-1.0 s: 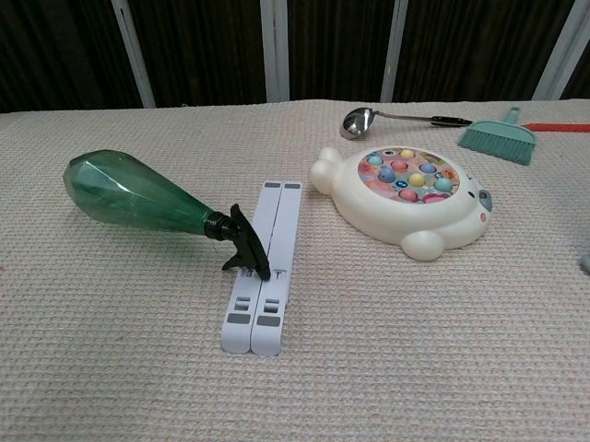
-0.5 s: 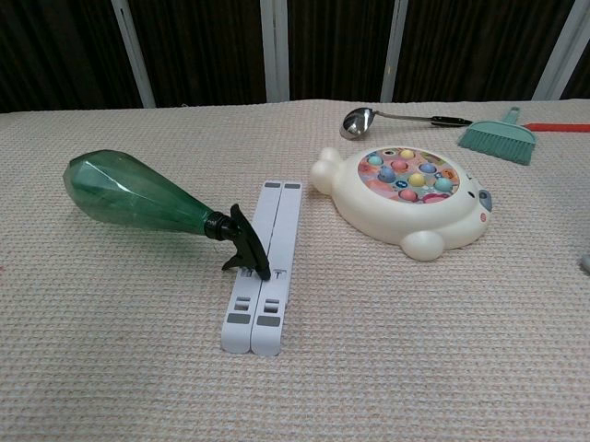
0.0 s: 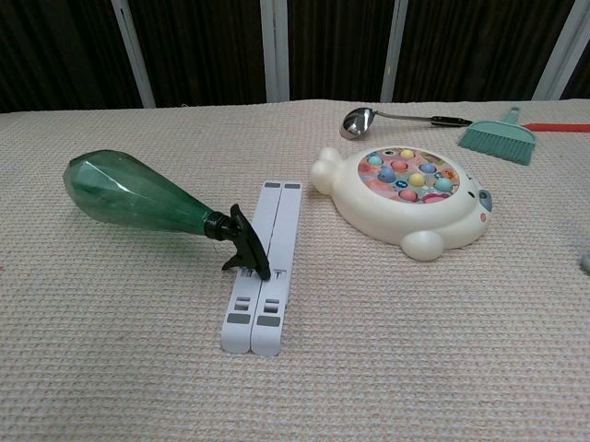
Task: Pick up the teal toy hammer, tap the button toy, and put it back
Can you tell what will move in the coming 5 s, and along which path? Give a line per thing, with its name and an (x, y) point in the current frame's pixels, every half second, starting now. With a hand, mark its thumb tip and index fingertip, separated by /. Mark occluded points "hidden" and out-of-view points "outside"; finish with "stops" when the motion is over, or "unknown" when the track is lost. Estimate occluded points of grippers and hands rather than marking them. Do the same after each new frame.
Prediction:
teal toy hammer: (586, 264) (586, 264) (586, 264) (586, 264) (586, 264) (586, 265) (584, 263) (584, 257) (561, 162) (487, 139) (477, 151)
five-fingered robot hand: outside outside outside outside outside outside outside outside (575, 171)/(562, 136) (490, 144)/(470, 118) (480, 157)/(458, 132)

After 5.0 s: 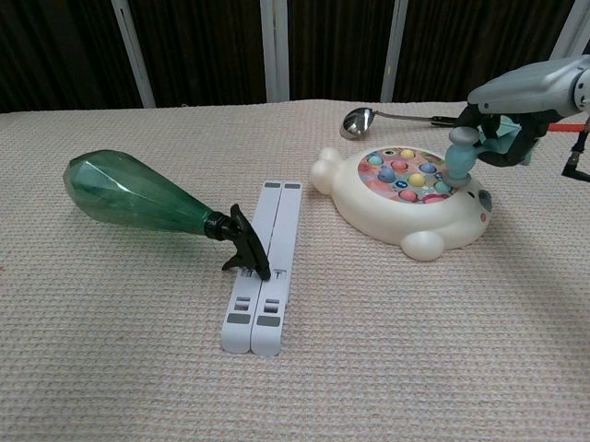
teal toy hammer: (477, 151) (464, 147) (447, 143) (440, 147) (485, 132) (562, 181) (578, 210) (579, 219) (581, 227) stops
five-fingered robot hand: (480, 157)/(458, 132) (468, 151)/(446, 127) (452, 146)/(428, 123) (445, 149)/(421, 127) (490, 137)/(470, 110) (573, 180)/(556, 149) outside outside outside (588, 226)/(578, 203) outside

